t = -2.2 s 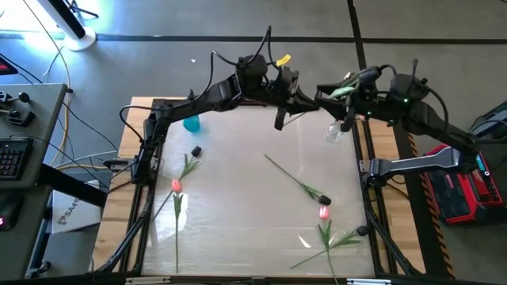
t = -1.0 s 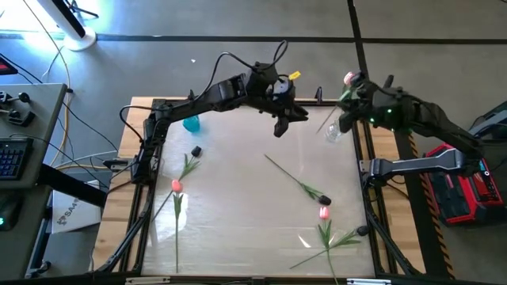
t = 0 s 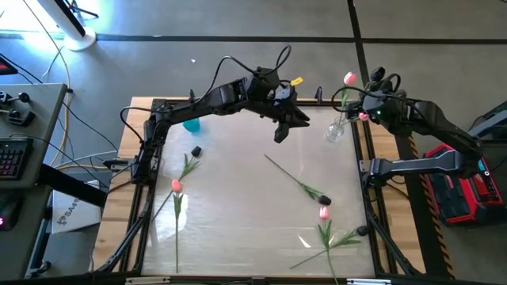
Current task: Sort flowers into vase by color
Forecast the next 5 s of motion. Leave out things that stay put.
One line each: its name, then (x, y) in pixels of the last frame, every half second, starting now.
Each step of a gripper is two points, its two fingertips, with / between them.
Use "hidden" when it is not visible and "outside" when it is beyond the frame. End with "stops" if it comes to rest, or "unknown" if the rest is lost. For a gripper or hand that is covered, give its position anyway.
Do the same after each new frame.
robot's left gripper: (308, 121)/(308, 124) (308, 123)/(308, 127) (308, 124)/(308, 127) (307, 124)/(307, 128) (306, 126)/(306, 130) (303, 132)/(303, 136) (300, 145)/(300, 149) (298, 149)/(297, 154) (299, 161)/(297, 168) (295, 175)/(293, 181) (289, 172)/(288, 177)
robot's right gripper: (361, 93)/(362, 93) (359, 94)/(363, 93) (359, 95)/(363, 94) (353, 100)/(357, 99) (349, 105)/(361, 103) (358, 98)/(373, 96) (341, 104)/(351, 100) (323, 109)/(331, 101) (317, 125)/(319, 113) (316, 135)/(319, 123) (314, 137)/(317, 126)

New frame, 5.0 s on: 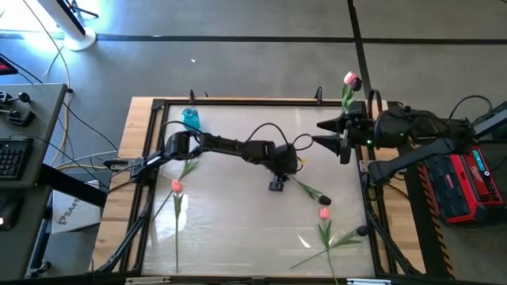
black tulip: (300, 182) (299, 175) (300, 163) (303, 139) (311, 115) (314, 111) (317, 107) (321, 103) (334, 103) (348, 103) (355, 105)
robot's left gripper: (289, 172)/(288, 177) (287, 171)/(287, 172) (291, 164)/(291, 164) (296, 141)/(296, 141) (298, 121)/(298, 121) (300, 109)/(300, 109) (305, 107)/(305, 107) (304, 111)/(304, 111) (301, 113)/(300, 116) stops
robot's right gripper: (314, 137)/(317, 126) (316, 133)/(323, 122) (318, 130)/(327, 119) (319, 129)/(328, 118) (319, 124)/(328, 114) (317, 123)/(326, 112) (316, 104)/(328, 97) (320, 98)/(323, 95) (332, 102)/(332, 102) (345, 100)/(345, 100) (348, 98)/(348, 98)

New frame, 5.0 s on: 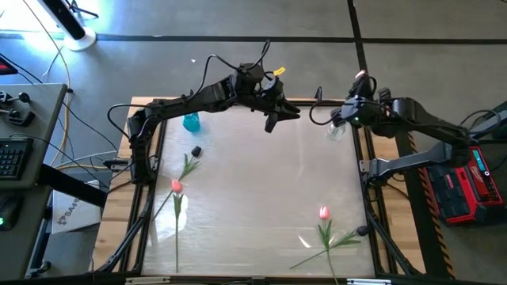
black tulip: (355, 105) (353, 103) (349, 103) (344, 103) (343, 106) (342, 108) stops
robot's left gripper: (300, 112)/(300, 116) (300, 112)/(299, 116) (299, 113)/(298, 117) (298, 114)/(298, 118) (296, 116)/(296, 120) (296, 115)/(296, 119) (286, 112)/(287, 115) (252, 109)/(254, 112) (217, 136)/(218, 139) (195, 156)/(197, 158) (194, 166)/(196, 167)
robot's right gripper: (348, 98)/(348, 98) (350, 94)/(350, 94) (350, 98)/(350, 98) (347, 97)/(349, 97) (348, 100)/(349, 100) (345, 103)/(354, 102) (335, 91)/(349, 89) (308, 100)/(318, 93) (290, 130)/(295, 121) (290, 141)/(294, 129) (277, 147)/(282, 135)

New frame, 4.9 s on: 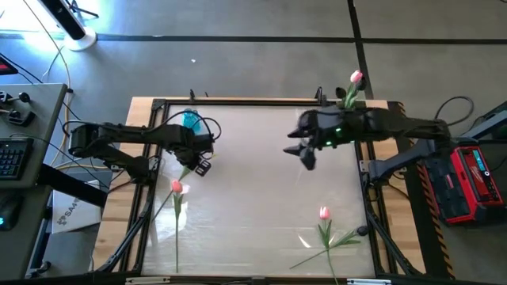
black tulip: (331, 247) (331, 247) (331, 247) (331, 247) (331, 247) (331, 247) (332, 249) (330, 248) (323, 243) (302, 219) (275, 176)
robot's left gripper: (191, 164)/(193, 165) (197, 167)/(198, 168) (222, 163)/(223, 165) (235, 167)/(235, 169) (234, 174)/(234, 176) (230, 184)/(229, 186) (231, 180)/(231, 183) (235, 172)/(235, 175) (236, 172)/(236, 174) (236, 175)/(236, 178) (240, 172)/(240, 175)
robot's right gripper: (285, 149)/(289, 136) (252, 162)/(258, 152) (270, 183)/(280, 177) (293, 222)/(307, 223) (340, 236)/(355, 238) (339, 238)/(353, 239) (337, 244)/(352, 244) (338, 239)/(345, 239) (334, 234)/(335, 234) (303, 204)/(303, 204) (277, 164)/(277, 164)

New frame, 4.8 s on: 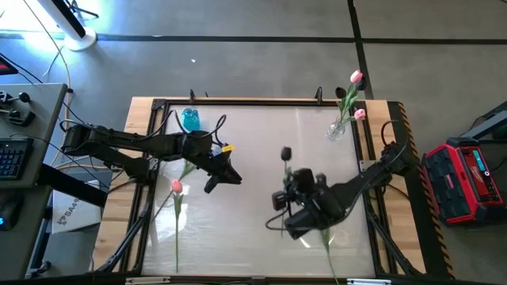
black tulip: (285, 192) (259, 152) (235, 141) (214, 132) (206, 133) (204, 134) (204, 134) (203, 137) (199, 126) (191, 106) (184, 86)
robot's left gripper: (242, 180)/(241, 182) (230, 154)/(229, 158) (212, 153)/(210, 159) (213, 148)/(210, 155) (214, 145)/(212, 151) (212, 141)/(211, 148) (203, 135)/(202, 143) (209, 142)/(206, 149) (209, 140)/(209, 140) (199, 100)/(199, 100) (185, 82)/(185, 82)
robot's right gripper: (286, 180)/(286, 180) (260, 150)/(260, 150) (233, 135)/(233, 135) (212, 134)/(212, 133) (205, 132)/(205, 132) (205, 132)/(205, 132) (203, 135)/(203, 135) (203, 135)/(203, 135) (203, 135)/(204, 132) (207, 135)/(211, 127) (211, 140)/(215, 131)

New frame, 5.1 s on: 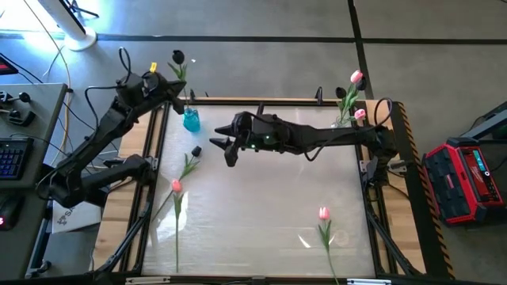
black tulip: (183, 82) (186, 87) (189, 93) stops
robot's left gripper: (185, 82)/(185, 82) (189, 87)/(189, 87) (184, 95)/(189, 98) (176, 93)/(183, 96) (168, 87)/(175, 91) (179, 96)/(183, 102) (185, 103)/(188, 110) (197, 115)/(197, 124) (205, 131)/(203, 140) (205, 137)/(203, 146) (203, 139)/(202, 148)
robot's right gripper: (211, 138)/(216, 130) (215, 138)/(219, 130) (218, 135)/(223, 128) (217, 137)/(222, 130) (232, 144)/(239, 139) (275, 180)/(283, 174) (294, 209)/(303, 204) (314, 223)/(325, 221) (320, 235)/(330, 233) (312, 230)/(321, 229) (319, 220)/(329, 220)

